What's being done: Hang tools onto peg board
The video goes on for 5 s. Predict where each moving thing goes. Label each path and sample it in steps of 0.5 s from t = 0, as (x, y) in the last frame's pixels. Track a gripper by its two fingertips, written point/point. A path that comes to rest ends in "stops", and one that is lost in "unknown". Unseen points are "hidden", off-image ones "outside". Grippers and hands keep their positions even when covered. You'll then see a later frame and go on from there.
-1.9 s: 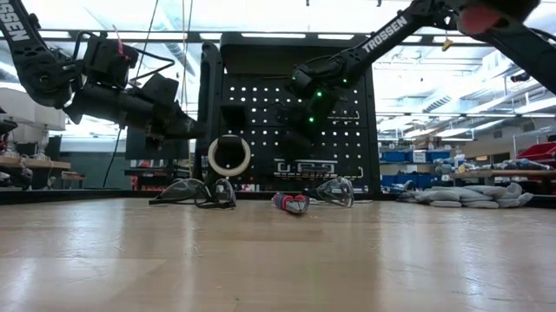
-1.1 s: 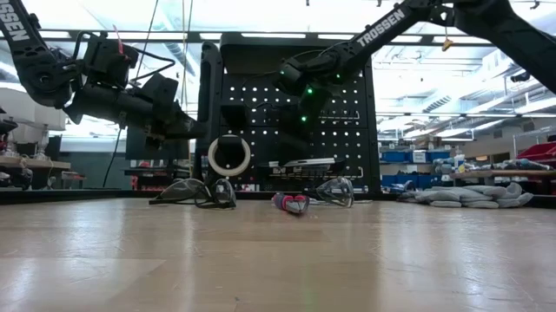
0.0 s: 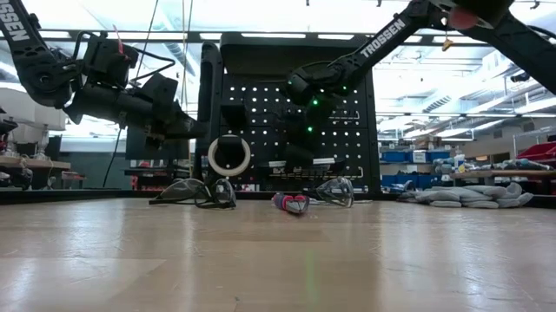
black and silver spirit level: (301, 166) (303, 164) (306, 162) (312, 162) (307, 171) (285, 189) (262, 194) (245, 197) (236, 205) stops
robot's left gripper: (206, 133)/(208, 130) (206, 133)/(208, 130) (206, 133)/(208, 130) (207, 134)/(208, 130) (205, 139)/(207, 136) (203, 148)/(205, 145) (203, 149)/(205, 145) (193, 147)/(199, 143) (204, 164)/(214, 160) (212, 172)/(223, 166) (214, 164)/(226, 157)
robot's right gripper: (285, 170)/(286, 163) (285, 165)/(285, 162) (290, 164)/(290, 161) (288, 154)/(288, 151) (284, 165)/(285, 163) (282, 194)/(275, 190) (271, 196)/(260, 190) (266, 144)/(257, 137) (275, 82)/(276, 81) (291, 80)/(292, 82) (292, 102)/(293, 102)

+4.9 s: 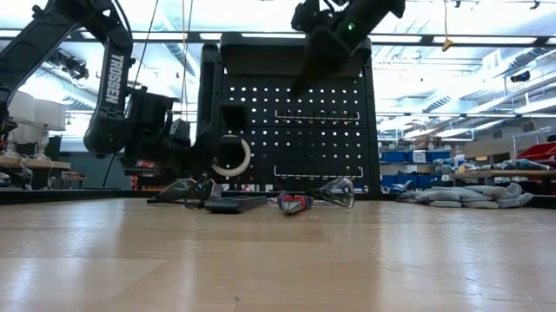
roll of masking tape: (229, 156) (229, 155) (228, 153) (229, 148) (229, 146) (224, 149) (225, 148) (207, 146) (204, 157) (208, 172) (212, 186)
robot's left gripper: (210, 167)/(223, 161) (214, 163)/(220, 159) (218, 161)/(219, 160) (220, 159)/(221, 158) (225, 157)/(226, 155) (214, 165)/(215, 163) (215, 160)/(216, 159) (199, 157)/(201, 155) (193, 159)/(196, 157) (195, 175)/(202, 171) (199, 149)/(208, 140)
robot's right gripper: (291, 94)/(292, 95) (292, 104)/(293, 104) (290, 102)/(291, 102) (285, 97)/(287, 98) (284, 96)/(286, 97) (284, 95)/(285, 96) (284, 95)/(286, 96) (284, 95)/(286, 97) (282, 92)/(282, 94) (284, 83)/(284, 86) outside/(341, 4)

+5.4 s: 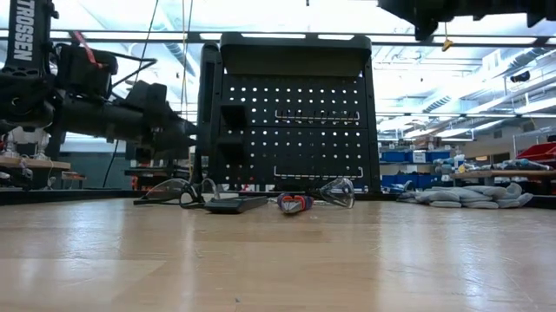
robot's left gripper: (197, 141)/(203, 131) (221, 161)/(226, 155) (218, 140)/(224, 133) (196, 88)/(201, 80) (168, 95)/(172, 86) (164, 87)/(163, 77) (165, 89)/(163, 82) (161, 96)/(159, 92) (157, 102)/(156, 100) (140, 99)/(137, 98) (128, 121)/(127, 120)
robot's right gripper: outside/(380, 4) (394, 11)/(390, 20) (410, 8)/(404, 18) (418, 14)/(413, 23) (431, 20)/(425, 29) (454, 7)/(445, 17) (449, 4)/(442, 14) (443, 18)/(436, 27) (443, 23)/(436, 32) (442, 51)/(433, 59) (441, 60)/(431, 71)

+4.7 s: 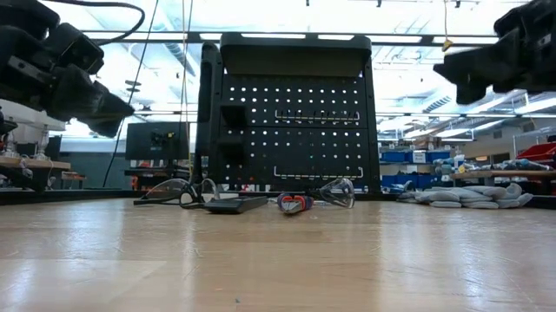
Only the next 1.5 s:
robot's left gripper: (132, 109)/(131, 109) (128, 121)/(127, 120) stops

